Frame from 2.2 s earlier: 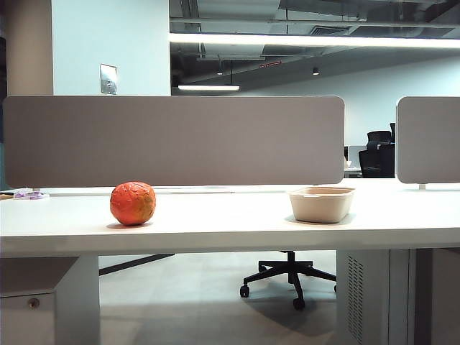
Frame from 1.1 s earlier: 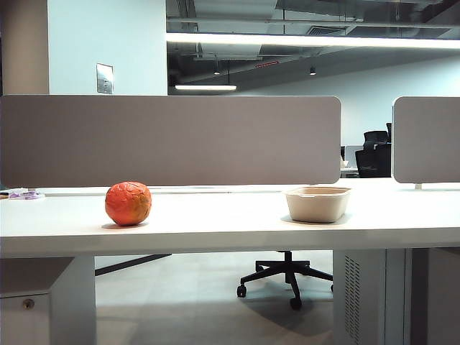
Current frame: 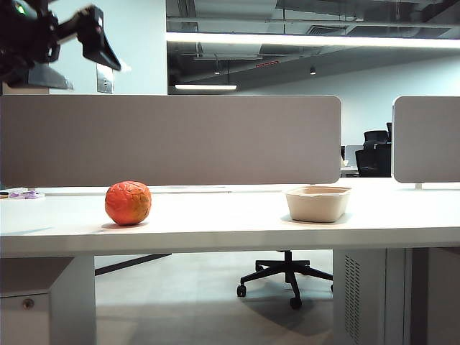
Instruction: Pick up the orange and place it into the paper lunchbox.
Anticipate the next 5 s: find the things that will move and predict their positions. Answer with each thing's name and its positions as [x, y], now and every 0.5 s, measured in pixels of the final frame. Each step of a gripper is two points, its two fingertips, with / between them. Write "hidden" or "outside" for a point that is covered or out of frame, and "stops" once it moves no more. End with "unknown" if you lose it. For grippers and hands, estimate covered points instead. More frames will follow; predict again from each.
wrinkled orange: [129, 203] [129, 203] [129, 203] [129, 203] [143, 185] [179, 139] [245, 102] [288, 105] [305, 146] [313, 172] [311, 176]
robot's left gripper: [72, 85]/[117, 70] [86, 106]/[126, 93] [107, 142]/[145, 135] [109, 177]/[147, 174] [112, 208]/[151, 206] [178, 143]/[202, 134] [237, 90]/[262, 77] [283, 112]/[310, 100] [296, 149]/[324, 139] [304, 179]/[333, 171] [300, 178]/[333, 169]

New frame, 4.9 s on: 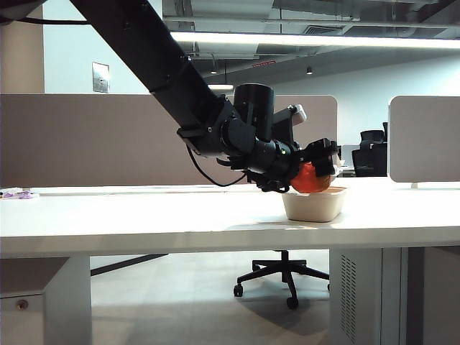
wrinkled orange: [311, 175] [312, 180] [314, 195] stops
robot's left gripper: [300, 179]/[332, 170] [299, 178]/[334, 168] [298, 175]/[335, 165] [287, 99]/[287, 99] [267, 59]/[267, 59] [52, 46]/[53, 46] outside outside outside outside outside
robot's right gripper: outside outside outside outside outside [437, 3]/[437, 3] stops

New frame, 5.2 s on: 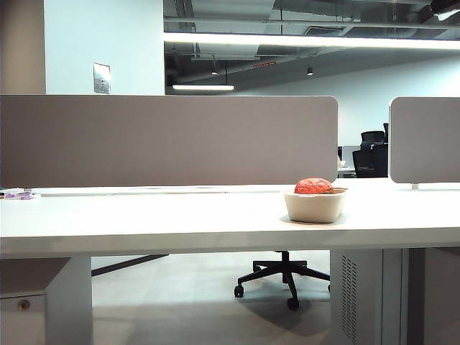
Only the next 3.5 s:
robot's right gripper: [438, 4]/[438, 4] outside outside outside outside outside outside outside

